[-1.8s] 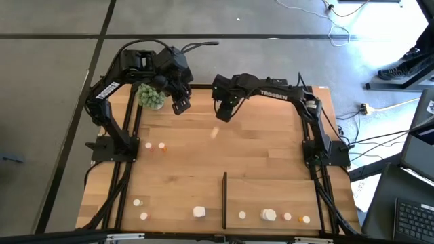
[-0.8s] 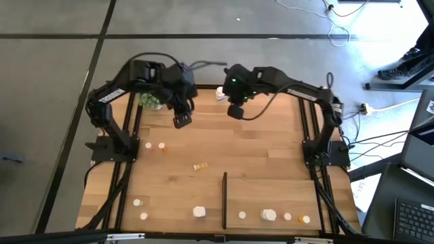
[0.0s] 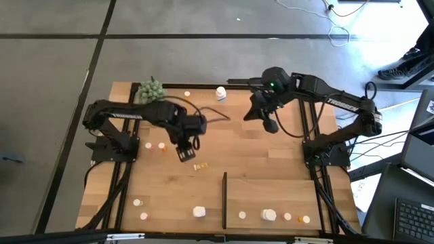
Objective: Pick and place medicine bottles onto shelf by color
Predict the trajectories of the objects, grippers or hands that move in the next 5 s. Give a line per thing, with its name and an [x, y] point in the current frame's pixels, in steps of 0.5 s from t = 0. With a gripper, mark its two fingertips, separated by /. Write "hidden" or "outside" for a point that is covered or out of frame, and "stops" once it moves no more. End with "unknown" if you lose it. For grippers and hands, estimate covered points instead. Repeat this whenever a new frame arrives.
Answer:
robot's left gripper: [185, 145]/[187, 150] [185, 158]/[188, 164] [187, 155]/[189, 160] [188, 155]/[190, 160] [195, 152]/[197, 156] [202, 159]/[202, 165] [205, 161]/[206, 167] [204, 163]/[205, 168] [204, 163]/[205, 168] [204, 164]/[204, 167] [217, 151]/[218, 154]
robot's right gripper: [244, 120]/[244, 119] [251, 122]/[251, 122] [247, 118]/[247, 118] [246, 116]/[246, 115] [246, 111]/[246, 110] stops

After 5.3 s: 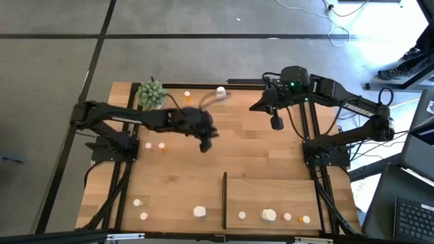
robot's left gripper: [219, 131]/[220, 134] [216, 92]/[217, 94] [214, 83]/[214, 82] [214, 84]/[214, 82] [218, 85]/[219, 83] stops
robot's right gripper: [250, 110]/[250, 110] [249, 106]/[249, 105] [245, 108]/[245, 107] [235, 111]/[235, 108] [226, 106]/[226, 98] [223, 106]/[222, 98] [222, 103]/[222, 95] stops

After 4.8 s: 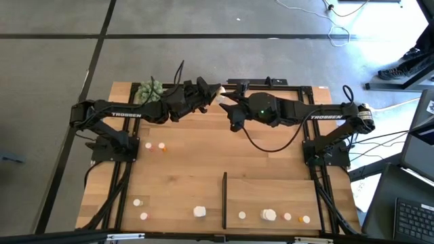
robot's left gripper: [221, 86]/[221, 84] [221, 86]/[221, 83] [221, 86]/[221, 84] [221, 86]/[221, 84] [220, 86]/[221, 84] [220, 86]/[221, 84] [220, 86]/[220, 84] [215, 81]/[215, 78] stops
robot's right gripper: [220, 104]/[221, 94] [221, 104]/[222, 94] [220, 102]/[220, 92] [220, 98]/[221, 90] [220, 97]/[221, 90] [219, 100]/[220, 93] [218, 103]/[218, 94] [221, 98]/[221, 90] [216, 94]/[216, 87] stops

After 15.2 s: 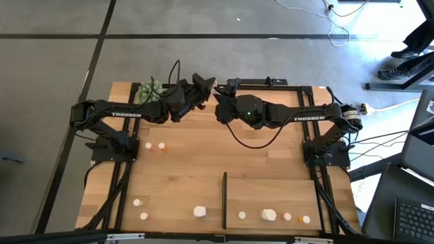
small yellow packet: [214, 87] [214, 87] [214, 87] [214, 87] [214, 87] [214, 88] [215, 88] [216, 87] [219, 83] [225, 81] [224, 81]
robot's right gripper: [215, 92]/[215, 87] [215, 92]/[216, 86] [216, 91]/[217, 86] [213, 91]/[214, 86] [214, 92]/[214, 87] [215, 93]/[215, 88] [215, 93]/[216, 88] [216, 92]/[217, 87] [219, 90]/[220, 85] [224, 88]/[226, 83] [223, 89]/[224, 84]

